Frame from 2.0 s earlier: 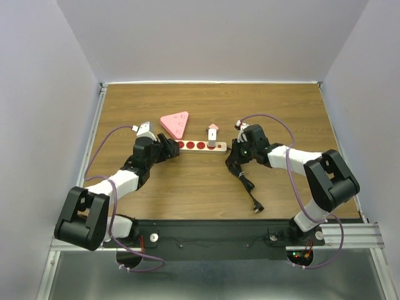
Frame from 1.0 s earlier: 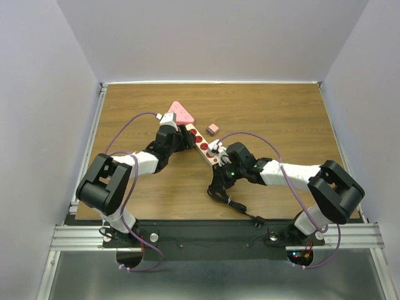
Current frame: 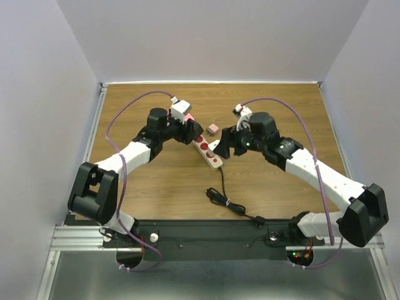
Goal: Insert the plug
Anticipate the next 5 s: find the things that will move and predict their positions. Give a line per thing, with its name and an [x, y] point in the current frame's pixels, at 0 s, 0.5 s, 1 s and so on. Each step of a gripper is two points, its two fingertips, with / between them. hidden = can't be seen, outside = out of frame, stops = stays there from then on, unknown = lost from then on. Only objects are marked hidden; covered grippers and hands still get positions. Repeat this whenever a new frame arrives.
robot's left gripper: [186, 125]/[197, 133] [191, 131]/[200, 140] [192, 129]/[201, 139] [192, 126]/[201, 136] [193, 128]/[201, 138] [194, 128]/[202, 138] [195, 129]/[203, 139] stops
robot's right gripper: [213, 150]/[227, 144] [224, 143]/[238, 139] [225, 148]/[239, 144] [226, 150]/[240, 146] [227, 150]/[241, 147] [226, 141]/[241, 137] [218, 140]/[232, 135] [210, 151]/[223, 144] [208, 151]/[220, 142] stops

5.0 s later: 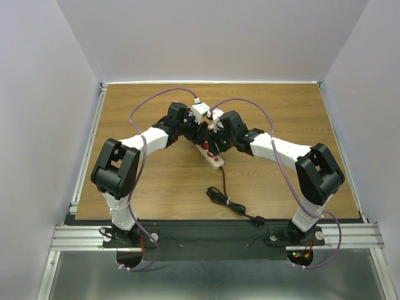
white power strip with red sockets: [205, 146] [206, 146] [208, 146] [208, 147] [208, 147] [208, 148] [209, 151] [210, 155] [214, 155] [230, 151] [241, 145]
small pink plug: [212, 129] [212, 129] [212, 129] [212, 129] [212, 129] [212, 129] [212, 129] [212, 129] [215, 128] [224, 122] [227, 117]
black cube adapter: [201, 134] [201, 135] [201, 137] [201, 138] [201, 139] [201, 139] [204, 142] [203, 145] [207, 141] [228, 136] [240, 131]
white charger plug: [214, 148] [216, 147] [217, 146] [219, 147] [220, 147] [220, 148] [221, 149] [222, 152] [227, 153] [243, 150] [252, 146]
robot's left gripper: [196, 129]/[206, 138] [195, 131]/[206, 139] [195, 132]/[207, 139] [195, 133]/[207, 140] [195, 134]/[207, 140] [195, 134]/[207, 140] [195, 137]/[212, 145] [191, 143]/[209, 150] [178, 135]/[197, 137] [177, 131]/[196, 133] [182, 128]/[201, 131]
robot's right gripper: [208, 149]/[217, 142] [208, 149]/[218, 142] [210, 149]/[218, 141] [210, 149]/[219, 141] [212, 150]/[220, 142] [212, 150]/[221, 142] [213, 151]/[222, 144] [214, 154]/[224, 147] [220, 154]/[230, 149] [238, 151]/[250, 148] [247, 147]/[259, 145]

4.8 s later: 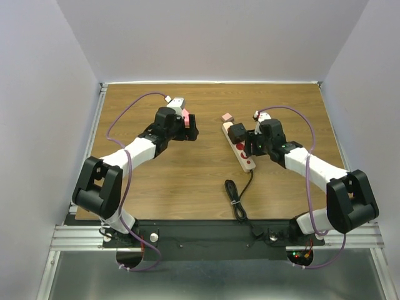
white power strip with red sockets: [239, 147] [244, 142] [253, 140] stops
small pink plug: [227, 118] [227, 116] [227, 116] [227, 116] [227, 116] [227, 116] [227, 116] [227, 116] [222, 113] [216, 107] [210, 104]
black cube adapter: [237, 133] [244, 129] [253, 127] stops
white charger plug: [250, 147] [255, 144] [262, 144] stops
robot's left gripper: [180, 130]/[198, 132] [191, 121]/[209, 124] [191, 122]/[209, 125] [188, 120]/[206, 123] [183, 125]/[202, 128] [179, 127]/[198, 130] [179, 128]/[198, 130] [178, 128]/[197, 130] [177, 128]/[197, 130] [181, 127]/[199, 130] [193, 120]/[211, 124]
robot's right gripper: [246, 148]/[258, 146] [251, 144]/[264, 143] [260, 141]/[272, 142] [265, 130]/[285, 132] [243, 113]/[259, 106] [225, 118]/[235, 108] [220, 121]/[229, 110] [221, 118]/[230, 106] [222, 120]/[227, 113] [208, 98]/[216, 94] [203, 111]/[211, 110]

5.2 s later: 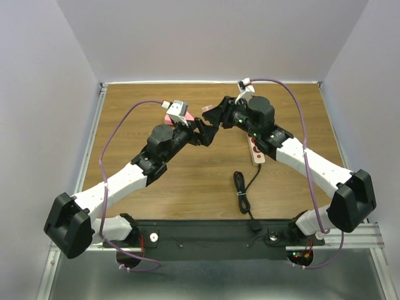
small pink plug: [208, 111] [208, 108] [211, 113] [208, 123] [211, 131] [209, 135] [208, 134] [211, 133] [223, 125] [225, 126] [227, 127]
robot's left gripper: [198, 121]/[217, 126] [198, 117]/[215, 120] [211, 122]/[211, 122] [208, 131]/[208, 132] [208, 138]/[209, 138] [207, 141]/[208, 141] [207, 140]/[207, 141] [196, 135]/[214, 147] [176, 136]/[196, 139] [158, 127]/[174, 121] [161, 122]/[174, 114]
robot's right gripper: [203, 113]/[211, 112] [202, 111]/[209, 112] [204, 116]/[210, 117] [208, 121]/[221, 120] [211, 115]/[224, 113] [205, 126]/[217, 124] [206, 130]/[211, 129] [209, 127]/[216, 126] [221, 118]/[229, 117] [224, 121]/[232, 120] [227, 120]/[235, 119]

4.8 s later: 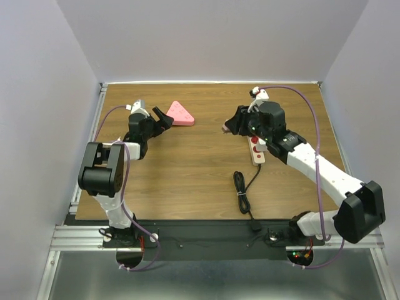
pink triangular socket: [179, 115] [179, 115] [179, 115] [183, 116] [188, 124] [188, 136] [194, 141] [199, 147] [203, 154] [205, 157] [205, 157]
small pink plug: [227, 127] [227, 126] [228, 128] [229, 128] [226, 133] [221, 137] [221, 139] [221, 141] [223, 145] [222, 148] [218, 148]
robot's left gripper: [159, 125]/[173, 118] [162, 124]/[174, 116] [164, 123]/[175, 115] [169, 120]/[174, 115] [175, 132]/[181, 129] [182, 149]/[188, 148] [188, 149]/[194, 148] [191, 161]/[197, 159] [196, 168]/[205, 165] [199, 168]/[210, 165] [193, 151]/[207, 150]
robot's right gripper: [226, 121]/[234, 120] [227, 120]/[235, 119] [227, 123]/[235, 121] [227, 123]/[235, 121] [225, 125]/[233, 123] [219, 133]/[226, 130] [221, 137]/[228, 136] [221, 136]/[229, 136] [223, 140]/[231, 140] [223, 141]/[231, 140] [217, 142]/[225, 142]

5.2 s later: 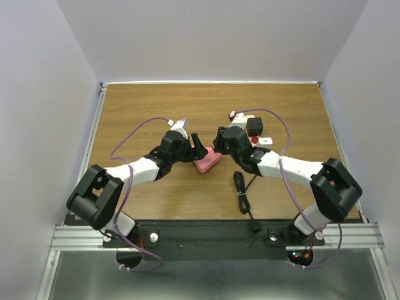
robot's right gripper: [215, 139]/[224, 140] [215, 142]/[224, 142] [215, 142]/[224, 142] [213, 142]/[222, 142] [214, 141]/[224, 141] [216, 139]/[225, 139] [216, 140]/[225, 140] [216, 142]/[225, 141] [215, 143]/[225, 142] [214, 145]/[223, 145] [212, 149]/[222, 149]

